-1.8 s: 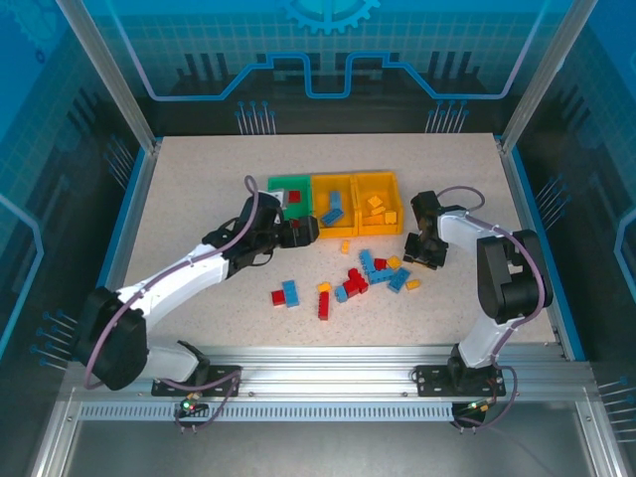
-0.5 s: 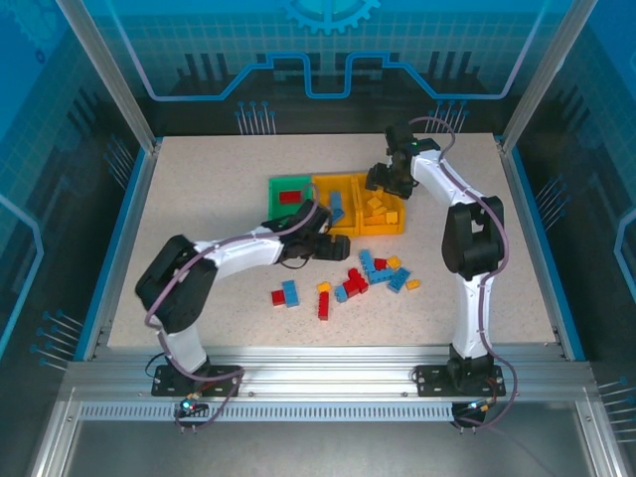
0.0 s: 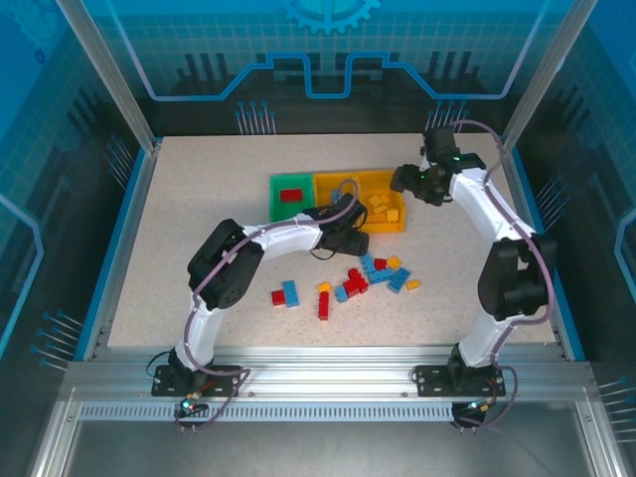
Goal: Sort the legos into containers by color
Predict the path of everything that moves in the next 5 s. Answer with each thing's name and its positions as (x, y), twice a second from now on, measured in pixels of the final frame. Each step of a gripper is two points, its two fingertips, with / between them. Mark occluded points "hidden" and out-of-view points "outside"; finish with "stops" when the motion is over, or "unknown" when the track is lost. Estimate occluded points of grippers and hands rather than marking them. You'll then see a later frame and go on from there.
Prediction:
long blue brick: (290, 293) (290, 293) (290, 293) (290, 293) (290, 293) (290, 293) (290, 293) (291, 293) (303, 274) (326, 226) (334, 200)
robot's left gripper: (339, 243)/(359, 247) (344, 244)/(351, 245) (361, 216)/(366, 216) (374, 194)/(387, 195) (324, 205)/(358, 208) (273, 268)/(307, 265) (277, 283)/(302, 280) (281, 285)/(298, 284) (292, 277)/(302, 276) (328, 201)/(338, 201) (316, 186)/(337, 185)
robot's right gripper: (397, 186)/(421, 195) (408, 199)/(432, 209) (409, 221)/(433, 230) (406, 254)/(430, 264) (400, 260)/(424, 269) (398, 248)/(423, 256) (398, 249)/(424, 257) (403, 248)/(429, 257) (406, 252)/(432, 261) stops

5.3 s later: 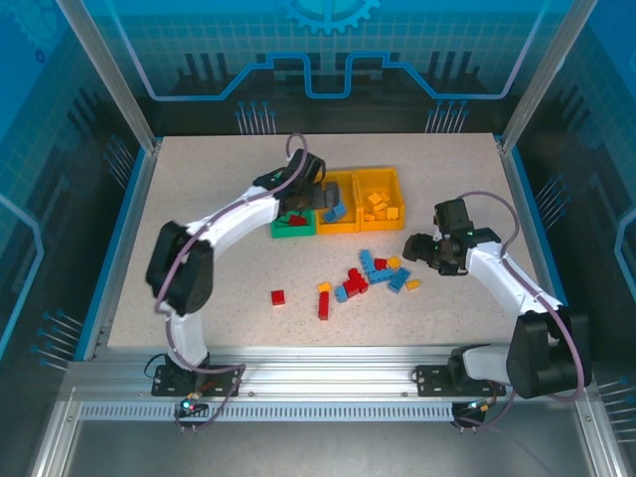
small red brick: (278, 297) (278, 297) hidden hidden hidden hidden (294, 209) stops
robot's left gripper: (296, 198)/(329, 196) (242, 277)/(278, 274) (257, 299)/(287, 295) (270, 298)/(281, 297) (284, 217)/(296, 214) (286, 200)/(299, 197) (280, 201)/(305, 197) (274, 206)/(301, 201) (269, 206)/(301, 201) (266, 221)/(297, 216) (272, 244)/(304, 242)
robot's right gripper: (410, 253)/(436, 262) (410, 255)/(436, 264) (410, 255)/(436, 264) (412, 256)/(438, 266) (413, 276)/(436, 284) (398, 271)/(423, 268) (406, 287)/(429, 284) (406, 289)/(429, 285) (404, 288)/(416, 286) (390, 248)/(400, 247) (373, 198)/(383, 201)

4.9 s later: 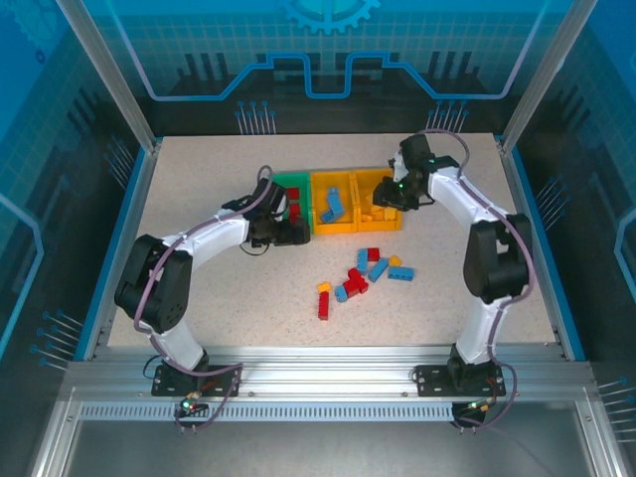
long blue brick: (400, 273) (400, 273) (400, 273) (400, 273) (400, 273) (396, 277) (389, 279) (363, 246) (333, 204) (327, 209) (325, 212)
robot's left gripper: (271, 240)/(303, 237) (271, 253)/(302, 251) (278, 260)/(309, 260) (277, 266)/(308, 265) (273, 264)/(304, 263) (270, 267)/(302, 265) (267, 268)/(299, 266) (266, 270)/(298, 267) (267, 271)/(299, 268) (281, 278)/(313, 277) (303, 301)/(330, 303)
robot's right gripper: (376, 203)/(385, 205) (366, 187)/(391, 193) (382, 249)/(409, 251) (388, 270)/(417, 267) (388, 278)/(414, 269) (388, 283)/(403, 273) (389, 282)/(395, 278) (359, 245)/(365, 242) (332, 208)/(339, 208) (330, 208)/(352, 209) (375, 206)/(402, 209)

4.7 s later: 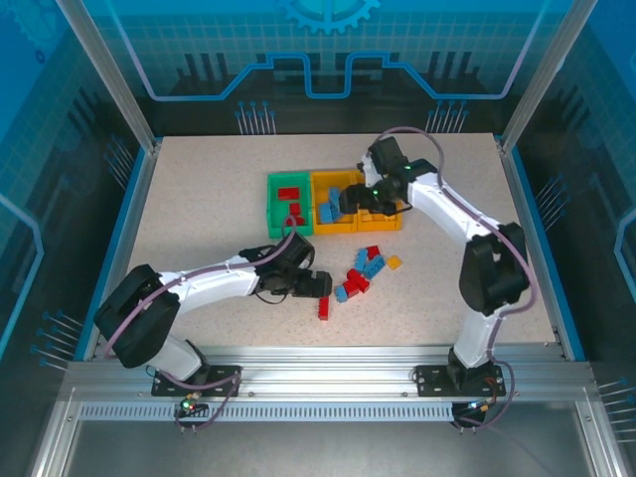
small yellow brick: (394, 262) (394, 262) (394, 262) (394, 262) hidden (394, 262) hidden hidden hidden (377, 204) (377, 204)
long red brick: (323, 306) (323, 306) (320, 305) hidden (289, 203) (285, 209) stops
robot's left gripper: (294, 287)/(325, 289) (310, 306)/(331, 309) (315, 304)/(323, 305) (299, 231)/(308, 231) (284, 203)/(292, 201) (277, 198)/(298, 195) (272, 219)/(304, 216) (290, 261)/(323, 261) (298, 278)/(331, 275) (304, 288)/(334, 285) (305, 291)/(333, 287)
robot's right gripper: (344, 208)/(368, 209) (384, 209)/(412, 212) (396, 217)/(425, 221) (395, 252)/(420, 254) (389, 276)/(412, 272) (387, 269)/(408, 262) (390, 267)/(399, 263) (380, 227)/(389, 224) (378, 201)/(393, 202) (376, 200)/(400, 202) (381, 203)/(405, 205)

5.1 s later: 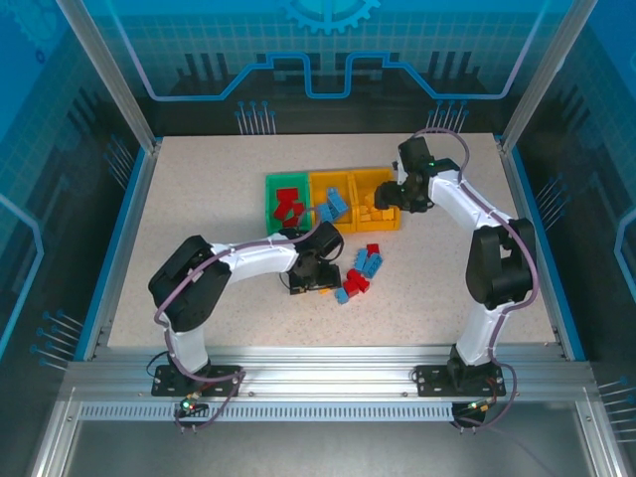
long blue brick: (372, 265) (372, 265) (372, 265) (372, 265) (372, 265) (372, 265) (372, 265) (372, 266) (375, 267) (368, 249) (353, 219)
small yellow brick: (324, 287) (323, 287) (321, 287) hidden hidden hidden hidden (364, 208) stops
robot's left gripper: (306, 290)/(332, 287) (310, 289)/(331, 288) (314, 288)/(325, 288) (316, 278)/(327, 278) (333, 230)/(343, 230) (353, 199)/(362, 200) (359, 191)/(372, 193) (341, 198)/(373, 200) (323, 216)/(354, 216) (308, 228)/(340, 226) (292, 246)/(323, 242)
robot's right gripper: (381, 204)/(405, 206) (386, 206)/(410, 208) (392, 205)/(416, 208) (391, 204)/(415, 207) (392, 212)/(413, 218) (398, 228)/(417, 237) (381, 252)/(399, 261) (373, 260)/(391, 268) (367, 262)/(384, 269) (376, 263)/(385, 266) (359, 218)/(367, 221)

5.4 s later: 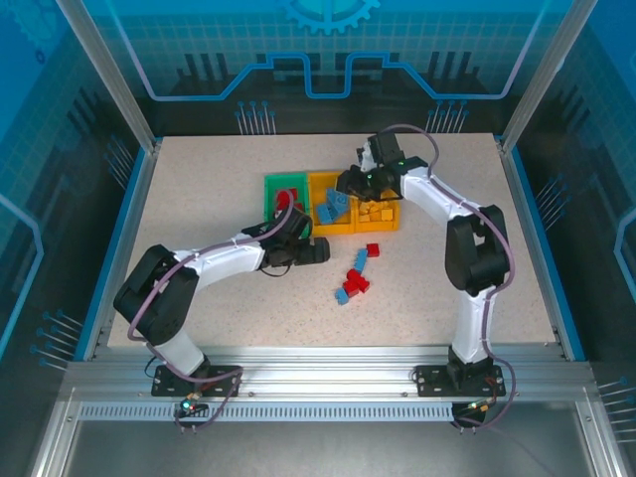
long blue brick: (341, 195) (329, 196) (318, 197) (318, 197) (318, 197) (318, 197) (318, 197) hidden hidden (318, 197) (318, 197)
long blue brick: (361, 260) (361, 260) (361, 260) (361, 260) (361, 260) (361, 260) (361, 260) (361, 260) (361, 260) (358, 258) (344, 219)
small blue brick: (342, 296) hidden hidden (342, 296) hidden hidden hidden hidden (342, 218) stops
robot's left gripper: (291, 256)/(322, 253) (313, 284)/(343, 292) (317, 293)/(345, 304) (325, 292)/(349, 308) (334, 290)/(348, 302) (329, 291)/(339, 299) (322, 247)/(333, 252) (327, 194)/(339, 197) (309, 192)/(341, 193) (288, 202)/(322, 202) (270, 237)/(304, 235)
robot's right gripper: (338, 189)/(345, 193) (328, 183)/(346, 190) (332, 189)/(351, 197) (338, 191)/(357, 199) (343, 191)/(362, 199) (346, 190)/(365, 199) (360, 207)/(380, 214) (355, 242)/(372, 246) (351, 253)/(368, 256) (355, 262)/(362, 263) (336, 223)/(342, 224)

